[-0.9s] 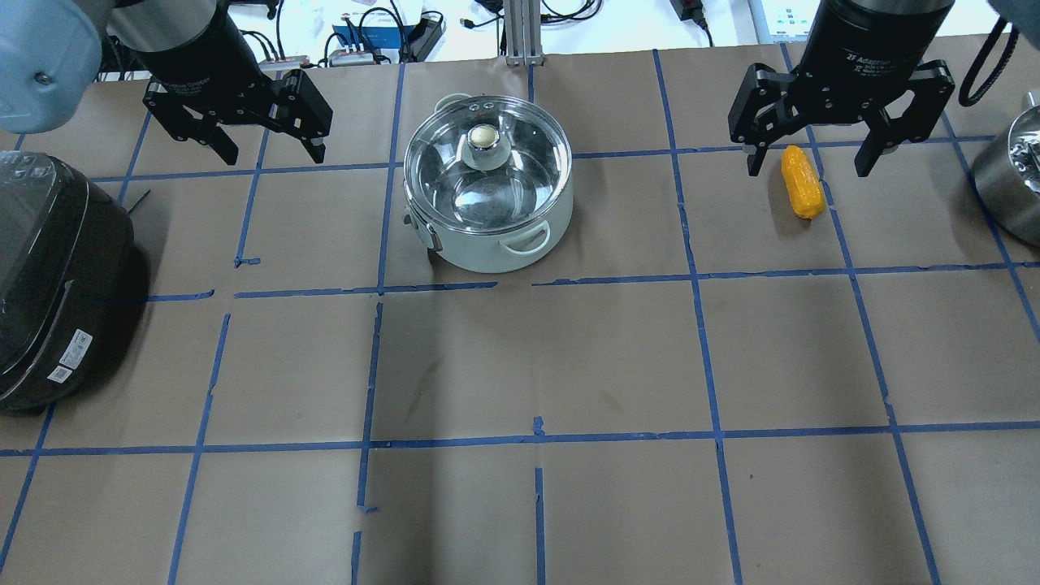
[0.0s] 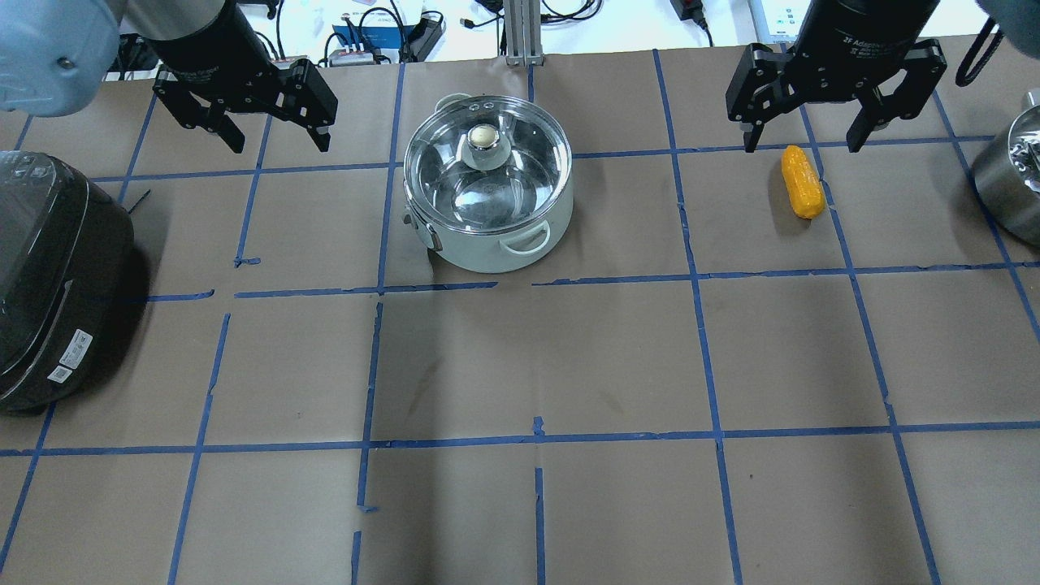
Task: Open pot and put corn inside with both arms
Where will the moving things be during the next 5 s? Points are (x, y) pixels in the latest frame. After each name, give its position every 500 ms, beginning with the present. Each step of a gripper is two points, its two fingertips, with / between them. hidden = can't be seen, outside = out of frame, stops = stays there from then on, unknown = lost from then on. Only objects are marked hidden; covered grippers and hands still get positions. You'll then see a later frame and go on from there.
glass pot lid: (488, 163) (488, 163) (488, 163) (488, 163) (488, 163) (482, 159) (439, 137) (398, 122) (363, 147) (329, 172) (308, 193)
yellow corn cob: (801, 182) (801, 182) (801, 182) (801, 182) (801, 182) (799, 177) (788, 140) (764, 111) (659, 128) (555, 144) (483, 163)
robot's left gripper: (249, 147)/(327, 145) (352, 122)/(424, 122) (439, 127)/(505, 127) (450, 136)/(513, 137) (454, 138)/(515, 139) (469, 143)/(503, 143) (453, 119)/(489, 119) (360, 90)/(397, 89) (256, 102)/(290, 102) (261, 151)/(291, 151) (287, 180)/(315, 179)
robot's right gripper: (750, 144)/(844, 144) (796, 101)/(883, 94) (815, 113)/(883, 102) (780, 149)/(837, 141) (770, 179)/(817, 173) (781, 194)/(816, 190) (793, 174)/(818, 171) (739, 106)/(766, 101) (573, 95)/(602, 93) (479, 142)/(507, 142) (473, 171)/(498, 170)

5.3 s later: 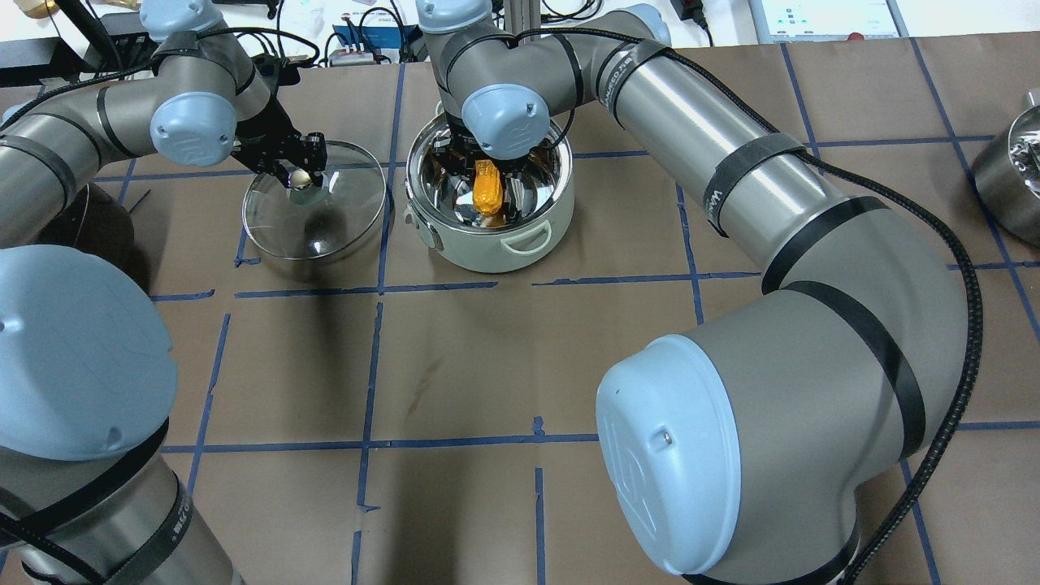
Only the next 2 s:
robot's left gripper: (291, 184)/(319, 183) (263, 171)/(316, 168) (242, 154)/(305, 150) (228, 162)/(302, 159) (228, 167)/(304, 164)
robot's right gripper: (477, 184)/(503, 183) (465, 161)/(521, 160) (533, 110)/(607, 110) (670, 187)/(750, 185) (710, 208)/(792, 206)

